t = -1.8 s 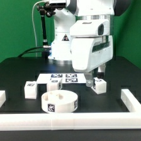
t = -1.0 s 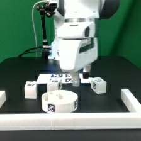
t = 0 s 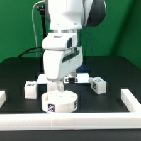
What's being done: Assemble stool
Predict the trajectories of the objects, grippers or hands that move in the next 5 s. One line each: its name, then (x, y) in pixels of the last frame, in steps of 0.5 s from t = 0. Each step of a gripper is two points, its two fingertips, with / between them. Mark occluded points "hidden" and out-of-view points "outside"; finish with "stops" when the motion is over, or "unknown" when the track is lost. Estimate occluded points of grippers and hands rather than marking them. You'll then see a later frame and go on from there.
round white stool seat: (60, 102) (60, 102) (60, 102) (60, 101) (65, 101) (85, 103) (103, 106) (111, 108) stops
gripper: (62, 91)/(70, 84) (62, 97)/(70, 90) (64, 97)/(69, 92) (66, 95)/(67, 94) (68, 95)/(68, 94) (89, 97)/(89, 97) (108, 101)/(108, 100) (118, 103)/(118, 102) (115, 101)/(119, 97) (105, 83)/(113, 78) (100, 79)/(110, 75)

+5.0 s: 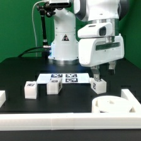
gripper: (100, 79)/(110, 75) (93, 80)/(111, 77) (90, 80)/(110, 77) (94, 82)/(112, 79) (91, 80)/(109, 78) (91, 81)/(110, 79) (89, 81)/(107, 79) (91, 88)/(109, 85) (90, 89)/(108, 87) (95, 89)/(104, 88) (95, 76)/(105, 75)

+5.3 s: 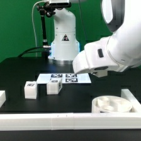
white stool leg: (99, 69) (104, 68) (108, 66) (112, 65) (114, 68) (116, 72) (125, 77) (126, 80) (127, 82) (127, 85) (126, 87)
gripper: (95, 72)/(105, 71) (98, 70)/(108, 69) (101, 68)/(111, 67) (109, 63)/(120, 62) (111, 67)/(123, 65) (111, 67)/(123, 66) (120, 71)/(132, 70) (120, 73)/(132, 72) (123, 78)/(135, 76) (122, 79)/(134, 78) (121, 80)/(133, 79)

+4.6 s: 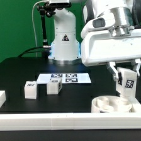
round white stool seat: (112, 108) (111, 108) (110, 108) (107, 108) (103, 108) (101, 108) stops
white stool leg: (126, 85) (126, 87) (126, 89) (123, 89) (118, 90) (114, 91) (113, 92) stops
gripper: (121, 80)/(133, 78) (121, 82)/(133, 80) (122, 84)/(134, 82) (118, 84)/(130, 82) (113, 85)/(125, 83) (107, 86)/(127, 83) (103, 83)/(128, 80) (99, 73)/(124, 71) (98, 75)/(123, 73) (102, 77)/(126, 72) (104, 78)/(128, 72)

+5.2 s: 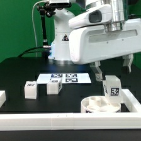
round white stool seat: (101, 108) (101, 108) (101, 108) (101, 108) (103, 108) (106, 108) (109, 108) (111, 108) stops
white stool leg: (113, 92) (113, 92) (113, 92) (113, 92) (114, 92) (116, 92) (119, 92) (121, 93) (125, 92) stops
gripper: (104, 80)/(124, 74) (108, 81)/(120, 76) (114, 83)/(112, 78) (119, 85)/(110, 80) (117, 84)/(111, 81) (117, 84)/(118, 81) (117, 84)/(123, 82) (116, 84)/(126, 82) (120, 83)/(134, 82) (119, 83)/(134, 82) (119, 83)/(133, 83)

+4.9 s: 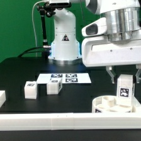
white stool leg: (125, 93) (126, 93) (127, 93) stops
gripper: (119, 83)/(134, 83) (121, 83)/(134, 83) (122, 82)/(136, 84) (119, 77)/outside (117, 78)/outside (119, 78)/outside (120, 79)/outside (126, 81)/(136, 75) (128, 81)/(130, 76) (134, 84)/(122, 79) (136, 85)/(118, 81)

